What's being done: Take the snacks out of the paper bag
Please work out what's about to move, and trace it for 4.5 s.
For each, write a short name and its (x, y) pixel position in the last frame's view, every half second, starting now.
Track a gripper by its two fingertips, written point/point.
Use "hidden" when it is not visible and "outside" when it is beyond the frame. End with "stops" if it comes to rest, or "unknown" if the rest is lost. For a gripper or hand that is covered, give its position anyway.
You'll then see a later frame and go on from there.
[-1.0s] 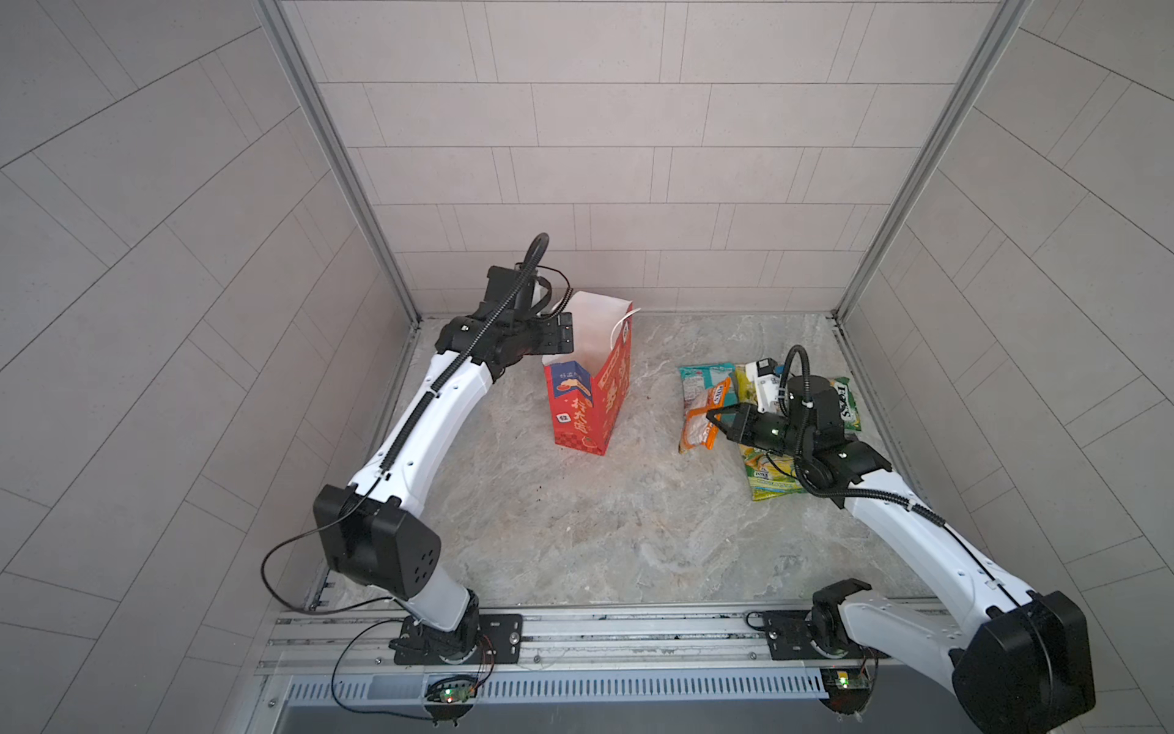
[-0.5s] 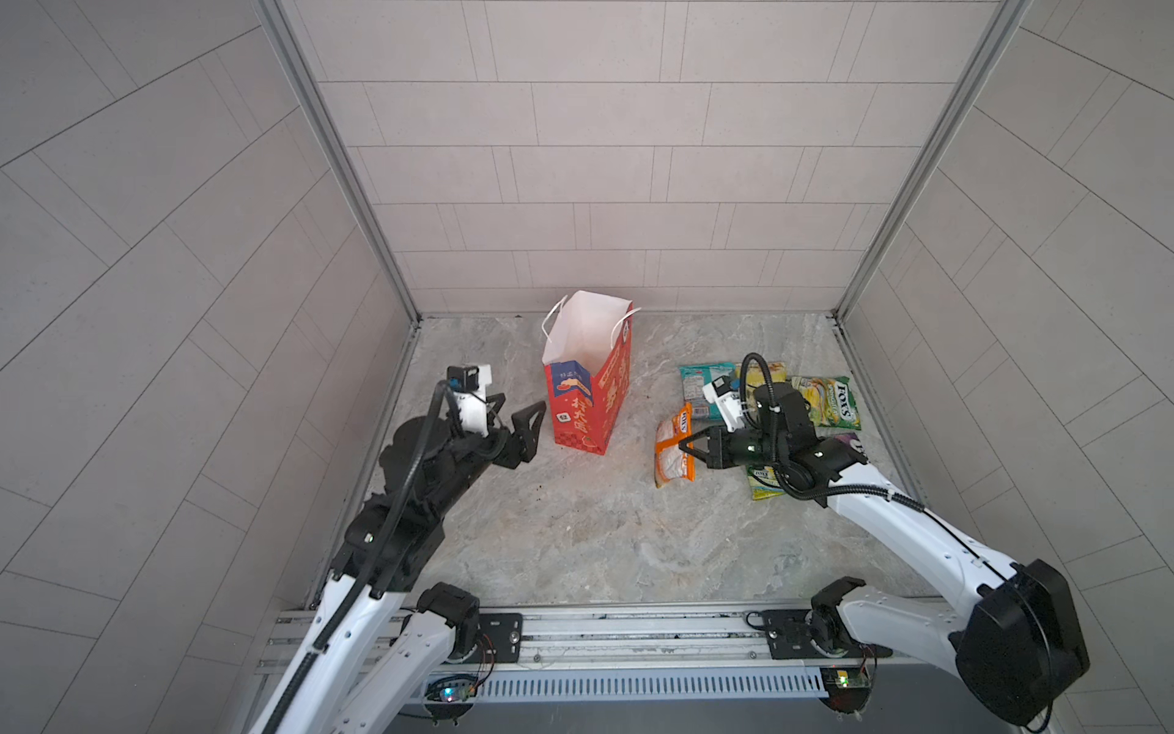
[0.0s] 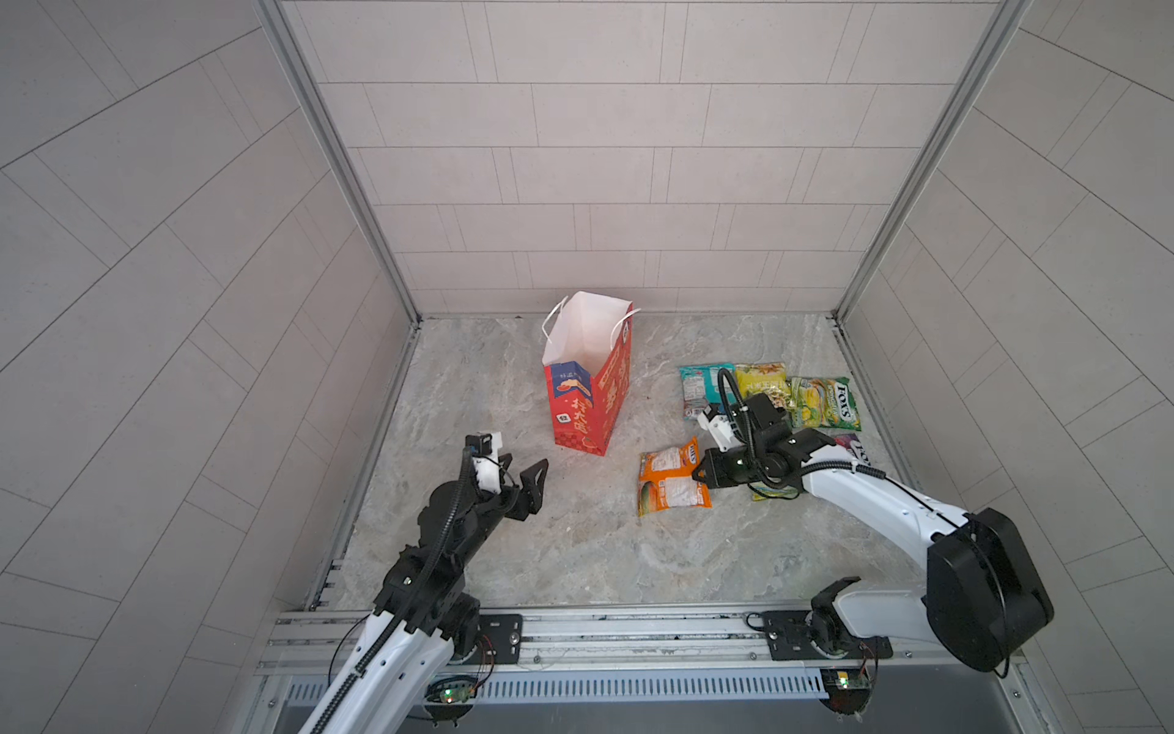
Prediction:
orange snack packet: (673, 479) (698, 469) (712, 462) stops
left gripper: (547, 459)/(510, 455) (552, 449)/(517, 445) (554, 445)/(519, 442) (549, 437)/(513, 433) (523, 402)/(478, 402) (498, 415)/(435, 427) (490, 422)/(435, 434) (501, 418)/(447, 426) (504, 408)/(449, 418) (503, 406)/(449, 418)
right gripper: (692, 477)/(693, 472) (716, 468)/(715, 461) (731, 462)/(728, 453) (737, 452)/(734, 431) (758, 399)/(762, 372) (773, 421)/(797, 399) (780, 413)/(833, 409) (779, 417)/(836, 417) (768, 423)/(825, 423) (763, 411)/(820, 411)

